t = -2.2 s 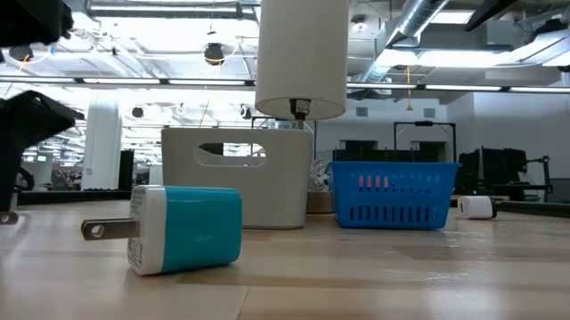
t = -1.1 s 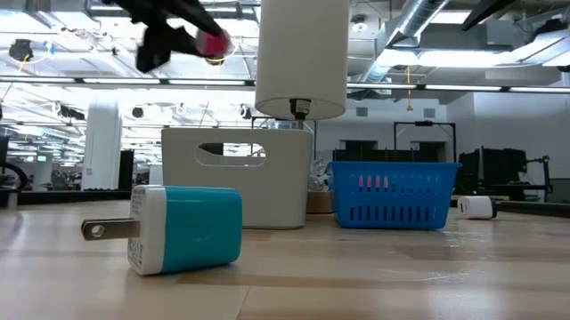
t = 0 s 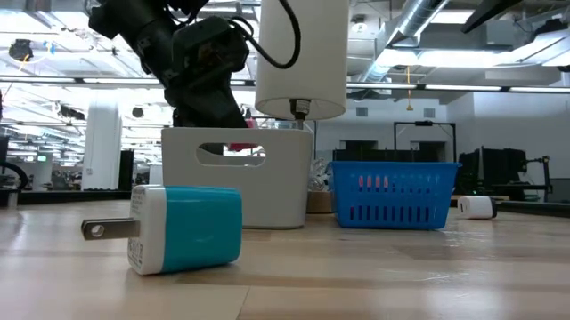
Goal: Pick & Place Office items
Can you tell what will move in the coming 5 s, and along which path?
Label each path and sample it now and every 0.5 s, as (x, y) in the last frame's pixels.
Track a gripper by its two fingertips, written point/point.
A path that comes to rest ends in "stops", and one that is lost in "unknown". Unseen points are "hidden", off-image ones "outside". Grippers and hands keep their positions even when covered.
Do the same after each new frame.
pink and white USB charger: (240, 134) (232, 151) hidden hidden hidden hidden hidden hidden hidden hidden hidden
robot's left gripper: (242, 146)/(247, 139) (236, 152)/(242, 142) (203, 137)/(199, 120) outside outside (106, 74)/outside (175, 93)/(170, 14) (204, 81)/(209, 25) (212, 179)/(234, 146) (181, 203)/(216, 169) (177, 266)/(211, 262)
robot's right gripper: (434, 7)/(463, 31) (434, 7)/(463, 31) (433, 6)/(462, 30) outside/(471, 24) outside/(493, 4) outside outside outside outside outside outside

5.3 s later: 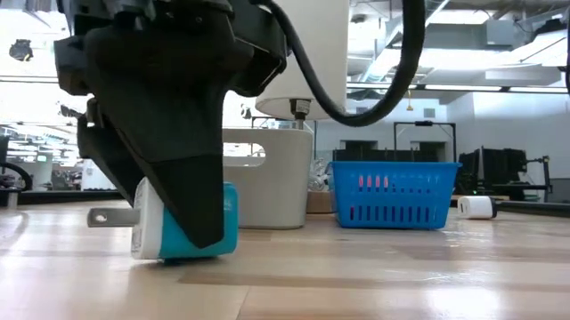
teal and white USB charger: (179, 219) (340, 18) (331, 68) (263, 100) (227, 150) hidden hidden hidden hidden hidden hidden
robot's left gripper: (176, 256)/(195, 249) outside (339, 81)/(355, 65) (252, 108)/(269, 101) (228, 156)/(248, 151) (231, 113)/(263, 96) (167, 59)/(164, 25) (186, 64)/(179, 50) (159, 70)/(152, 59) (163, 57)/(157, 45) (164, 57)/(158, 45)
robot's right gripper: outside outside outside outside outside outside outside outside outside (469, 32)/(469, 48) (493, 120)/(473, 131)

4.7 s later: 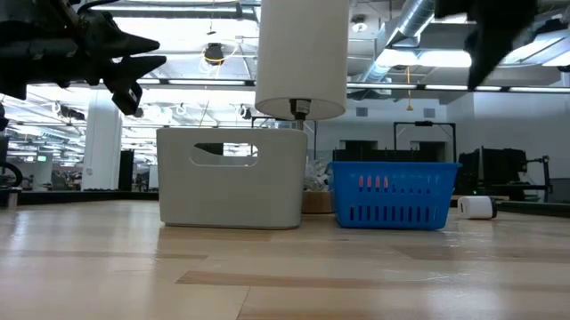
white and black USB charger: (476, 207) (476, 207) (476, 207) (476, 207) (476, 207) (485, 195) (528, 135) (382, 96) (257, 91) hidden hidden
robot's right gripper: (476, 73)/(471, 86) (488, 148)/(465, 153) (469, 179)/(458, 183) (470, 183)/(458, 187) (483, 212)/(472, 210) (487, 214)/(481, 215) (564, 174)/(552, 185) (393, 53)/(391, 81) (242, 91)/(252, 107) (236, 112)/(259, 132) (261, 75)/(292, 103)

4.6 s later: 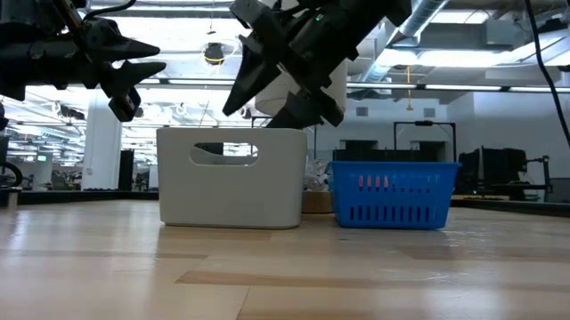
robot's right gripper: (232, 110)/(263, 135) (301, 72)/(330, 96) (415, 105)/(448, 103) (452, 132)/(485, 139) (419, 120)/(436, 142) (410, 112)/(425, 127) (420, 141)/(420, 145) (434, 170)/(416, 168) (427, 187)/(407, 185) (426, 204)/(408, 203) (437, 194)/(434, 195)

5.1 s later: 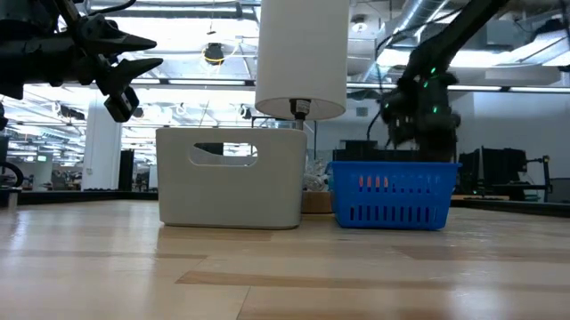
blue and white USB charger: hidden (427, 60) (385, 46) (325, 64) (273, 109) hidden hidden hidden hidden hidden hidden
robot's left gripper: (160, 59)/(154, 45) (160, 57)/(154, 44) (160, 57)/(154, 43) (160, 57)/(154, 43) (159, 58)/(153, 44) (157, 54)/(150, 40) (141, 26)/(130, 12) (139, 63)/(130, 54) (144, 77)/(137, 68) (148, 77)/(141, 69) (149, 81)/(142, 73)
robot's right gripper: (439, 182)/(437, 185) (439, 99)/(439, 111) (396, 21)/(395, 43) (265, 40)/(277, 56) (243, 102)/(256, 112) (246, 111)/(271, 127) (252, 83)/(286, 112) (304, 22)/(334, 58) outside/(332, 26) outside outside

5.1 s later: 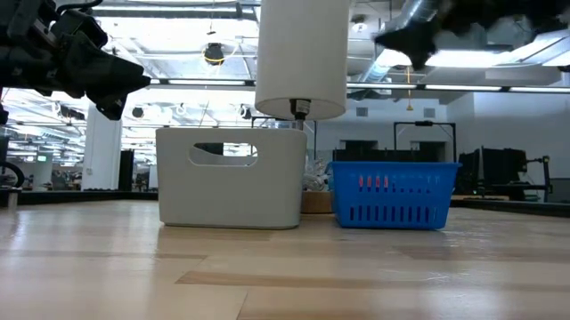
robot's right gripper: outside/(374, 27) (461, 47)/(430, 80) (466, 71)/(438, 95) (500, 50)/(459, 77) (486, 51)/(452, 81) stops

